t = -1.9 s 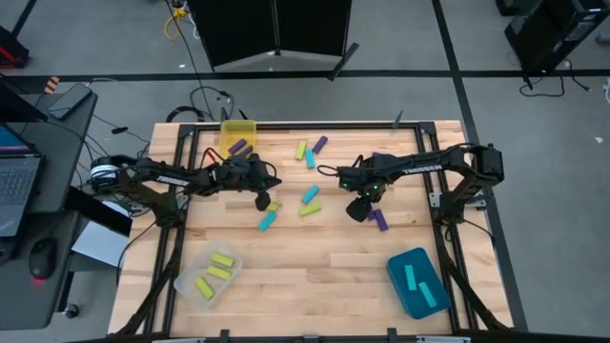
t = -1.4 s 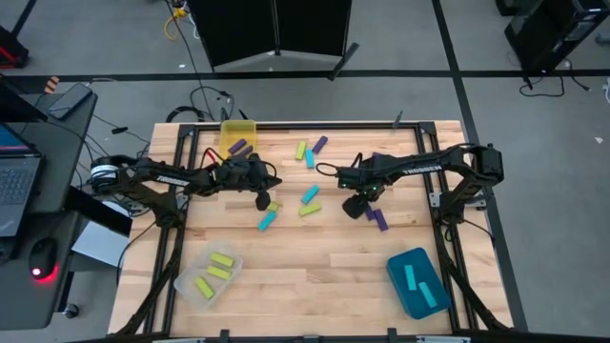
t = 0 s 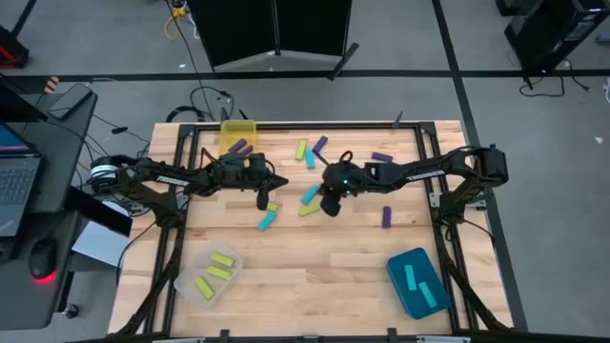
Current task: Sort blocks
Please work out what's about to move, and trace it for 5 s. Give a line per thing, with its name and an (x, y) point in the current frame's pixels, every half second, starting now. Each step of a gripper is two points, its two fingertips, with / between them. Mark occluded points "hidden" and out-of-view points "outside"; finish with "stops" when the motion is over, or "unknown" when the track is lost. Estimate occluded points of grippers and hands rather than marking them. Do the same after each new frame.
purple block: hidden hidden hidden hidden (294, 186) (293, 187) (293, 187) (285, 177) (277, 170) hidden hidden
robot's left gripper: (289, 181)/(289, 182) (291, 185)/(292, 189) (295, 183)/(294, 195) (299, 185)/(298, 197) (299, 186)/(298, 196) (309, 192)/(307, 202) (309, 193)/(308, 200) (304, 182)/(303, 189) (261, 152)/(263, 158) (241, 145)/(244, 149) (238, 153)/(241, 157)
robot's right gripper: (318, 192)/(321, 187) (299, 184)/(301, 178) (293, 188)/(294, 181) (292, 188)/(293, 181) (292, 188)/(293, 180) (292, 191)/(292, 183) (292, 190)/(292, 182) (296, 181)/(301, 162) (324, 179)/(327, 171) (339, 181)/(339, 181) (340, 181)/(340, 181)

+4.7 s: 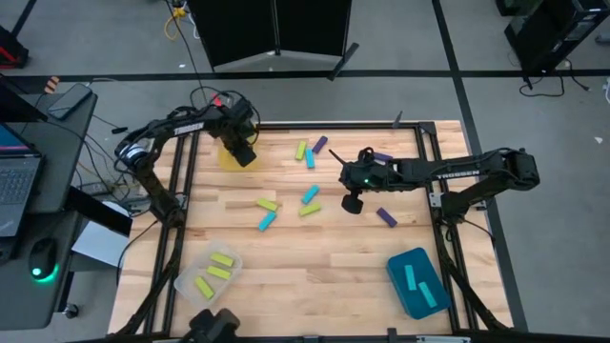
robot's left gripper: (239, 150)/(242, 154) (239, 153)/(243, 158) (255, 138)/(260, 146) (279, 155)/(282, 163) (282, 162)/(284, 171) stops
robot's right gripper: (340, 181)/(340, 181) (340, 181)/(340, 180) (344, 183)/(345, 182) (337, 189)/(339, 185) (364, 180)/(374, 174) (369, 170)/(380, 168) (367, 172)/(373, 171) (357, 177)/(362, 174) (394, 247)/(400, 244) (409, 274)/(415, 271) (405, 276)/(417, 272)

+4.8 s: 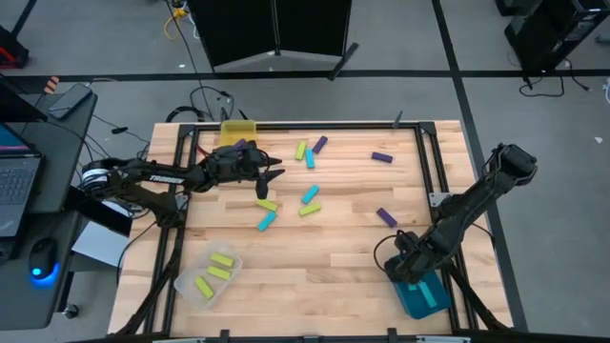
lime green block: (300, 150) (300, 150) (300, 150) (300, 150) (300, 150) (302, 150) hidden hidden hidden (249, 219) (230, 246)
robot's left gripper: (283, 161)/(285, 170) (284, 161)/(287, 169) (288, 162)/(291, 167) (296, 152)/(303, 160) (294, 147)/(304, 155) (290, 148)/(301, 156) (294, 147)/(302, 155) (287, 149)/(290, 153) (278, 163)/(280, 169) (239, 222)/(240, 228) (214, 260)/(216, 266)
robot's right gripper: (407, 275)/(414, 273) (405, 256)/(415, 250) (348, 204)/(349, 203) (343, 187)/(345, 185) (340, 188)/(340, 187) (339, 188)/(340, 187) (339, 190)/(339, 189) (339, 192)/(339, 191) (335, 190)/(335, 189) (330, 187)/(330, 186) (329, 184)/(330, 184)

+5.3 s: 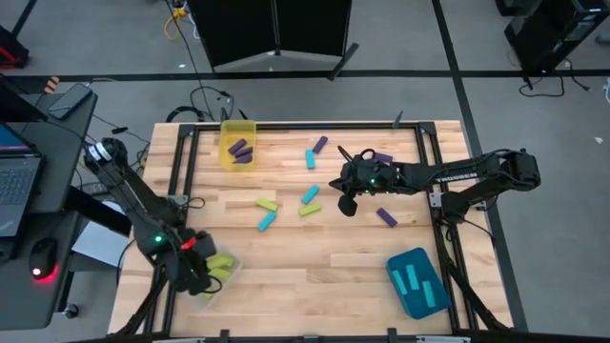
light blue block: (310, 158) (310, 158) (310, 158) (310, 158) (310, 158) (310, 158) hidden hidden (330, 180) hidden hidden
robot's left gripper: (207, 264)/(209, 270) (205, 267)/(206, 273) (209, 262)/(211, 272) (239, 238)/(239, 238) (263, 222)/(263, 222) (266, 204)/(266, 204) (266, 204)/(266, 204) (267, 201)/(267, 202) (266, 194)/(266, 194) (268, 189)/(268, 189) (269, 182)/(269, 183)
robot's right gripper: (329, 185)/(330, 184) (329, 185)/(330, 184) (329, 185)/(329, 184) (329, 176)/(330, 175) (320, 165)/(322, 163) (305, 166)/(313, 160) (304, 164)/(315, 158) (306, 169)/(311, 166) (343, 204)/(347, 198) (392, 254)/(398, 250) (406, 274)/(413, 271)

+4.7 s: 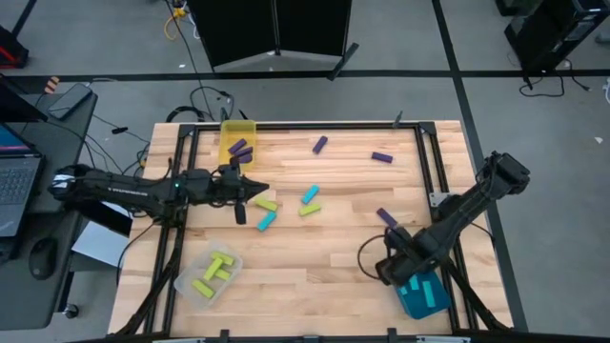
purple block: (386, 217) (386, 217) (386, 217) (386, 217) (386, 217) (388, 217) (370, 213) (347, 207) (323, 201) (318, 200) (318, 200)
robot's left gripper: (269, 186)/(269, 186) (269, 183)/(269, 183) (269, 183)/(269, 183) (268, 187)/(268, 188) (267, 188)/(267, 188) (268, 188)/(268, 188) (279, 189)/(279, 190) (282, 197)/(282, 197) (301, 196)/(301, 203) (321, 197)/(319, 212) (324, 196)/(323, 205)
robot's right gripper: (400, 267)/(407, 263) (406, 275)/(413, 273) (407, 268)/(419, 259) (380, 217)/(388, 207) (379, 217)/(386, 208) (378, 217)/(384, 210) (374, 215)/(378, 210) (323, 197)/(324, 191) (316, 201)/(317, 193) stops

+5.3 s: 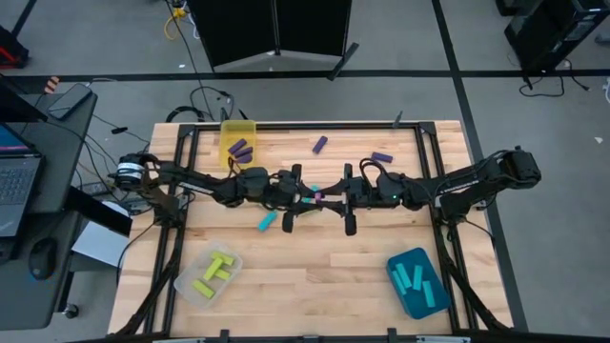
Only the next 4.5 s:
purple block: (318, 199) hidden hidden hidden (240, 152) (240, 152) hidden (240, 152) stops
robot's left gripper: (324, 198)/(323, 205) (286, 173)/(288, 180) (238, 144)/(242, 149) (236, 140)/(240, 145) (237, 134)/(244, 143) (253, 153)/(257, 162) (258, 194)/(256, 204) (264, 197)/(262, 209) (264, 200)/(263, 207) (258, 203)/(258, 209)
robot's right gripper: (317, 203)/(317, 194) (327, 193)/(330, 177) (325, 189)/(326, 185) (326, 185)/(326, 184) (326, 185)/(326, 184) (326, 186)/(326, 185) (326, 191)/(326, 190) stops

